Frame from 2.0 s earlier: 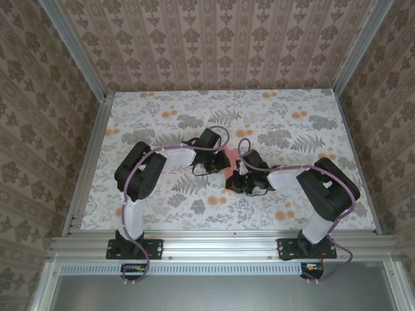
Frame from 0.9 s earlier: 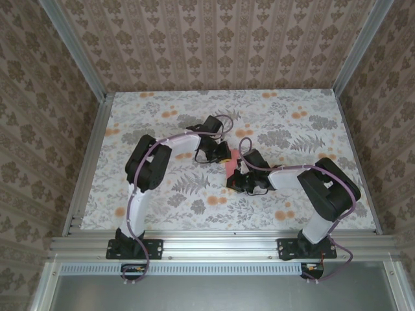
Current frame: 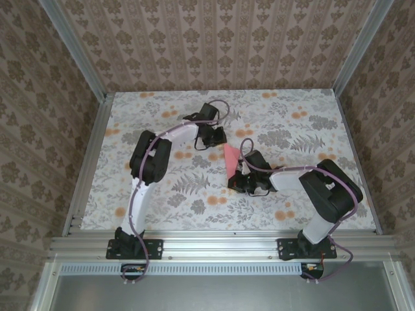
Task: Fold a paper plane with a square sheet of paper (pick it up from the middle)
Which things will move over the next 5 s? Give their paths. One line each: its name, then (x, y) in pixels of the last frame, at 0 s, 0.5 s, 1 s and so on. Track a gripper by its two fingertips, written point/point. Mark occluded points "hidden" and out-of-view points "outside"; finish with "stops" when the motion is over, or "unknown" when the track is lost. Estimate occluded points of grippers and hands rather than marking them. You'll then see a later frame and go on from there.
pink folded paper plane: (231, 160) (233, 164) (234, 168) (234, 169) (233, 170) (232, 171) (230, 172) (231, 174) stops
robot's left gripper: (222, 143)/(223, 143) (208, 134)/(215, 133) (220, 159)/(228, 158) (220, 165)/(225, 164) (218, 165)/(222, 165) (218, 165)/(222, 164) (202, 166)/(205, 165) (191, 176)/(195, 174) (200, 183)/(205, 180) stops
robot's right gripper: (229, 189)/(229, 189) (235, 193)/(236, 193) (233, 185)/(237, 186) (244, 170)/(248, 171) (236, 168)/(242, 169) (231, 170)/(236, 170) (231, 171)/(231, 171) (231, 176)/(234, 176) (228, 177)/(235, 176) (227, 180)/(235, 179) (225, 175)/(234, 174)

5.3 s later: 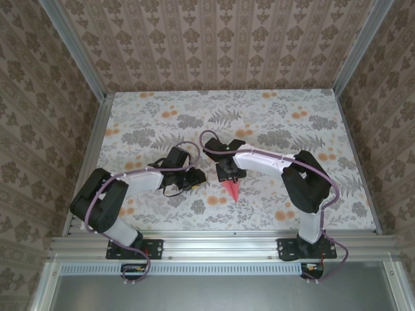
pink folded paper plane: (230, 176) (230, 176) (229, 176) (229, 176) (228, 177) (228, 179) (231, 164) (232, 152) (232, 148) stops
robot's left gripper: (199, 184)/(204, 181) (199, 184)/(204, 181) (199, 184)/(204, 181) (196, 185)/(202, 182) (190, 183)/(196, 179) (189, 183)/(195, 179) (185, 181)/(191, 177) (177, 180)/(183, 175) (176, 181)/(183, 176) (173, 179)/(181, 173) (151, 156)/(160, 150)
robot's right gripper: (225, 177)/(238, 175) (228, 184)/(239, 181) (231, 184)/(237, 182) (230, 179)/(231, 179) (229, 183)/(233, 181) (228, 184)/(231, 183) (230, 181)/(231, 181) (234, 155)/(235, 155) (231, 157)/(236, 156) (229, 155)/(238, 153) (256, 125)/(283, 128)

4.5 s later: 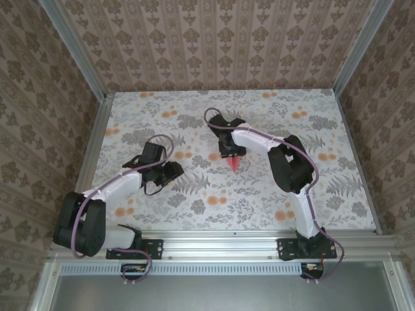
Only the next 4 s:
robot's left gripper: (173, 178)/(181, 173) (150, 156)/(159, 150) (109, 157)/(129, 144) (103, 162)/(126, 152) (113, 154)/(136, 150) (121, 148)/(144, 147) (132, 150)/(154, 152) (126, 145)/(149, 146) (127, 146)/(149, 146)
robot's right gripper: (229, 154)/(239, 153) (257, 125)/(283, 128) (295, 134)/(322, 142) (298, 150)/(322, 159) (294, 142)/(317, 148) (285, 141)/(308, 144) stops

